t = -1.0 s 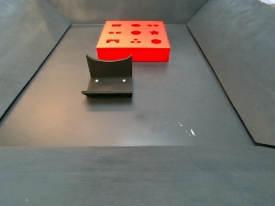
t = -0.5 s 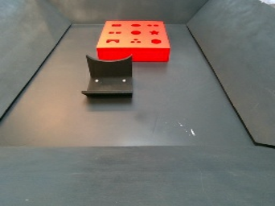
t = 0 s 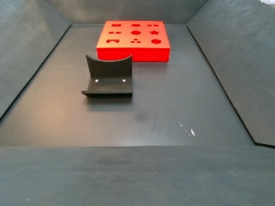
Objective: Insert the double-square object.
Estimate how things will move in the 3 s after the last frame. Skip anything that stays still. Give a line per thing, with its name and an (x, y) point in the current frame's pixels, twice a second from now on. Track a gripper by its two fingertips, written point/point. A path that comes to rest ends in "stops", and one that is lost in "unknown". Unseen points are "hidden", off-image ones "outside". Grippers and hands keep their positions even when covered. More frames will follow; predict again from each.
red double-square peg: hidden (128, 0) (119, 6) (111, 10) (110, 14) (112, 17) (114, 20)
robot gripper: outside outside outside (101, 2)/(117, 2) (102, 7)/(118, 7) (104, 13)/(119, 12) (106, 19)/(121, 18)

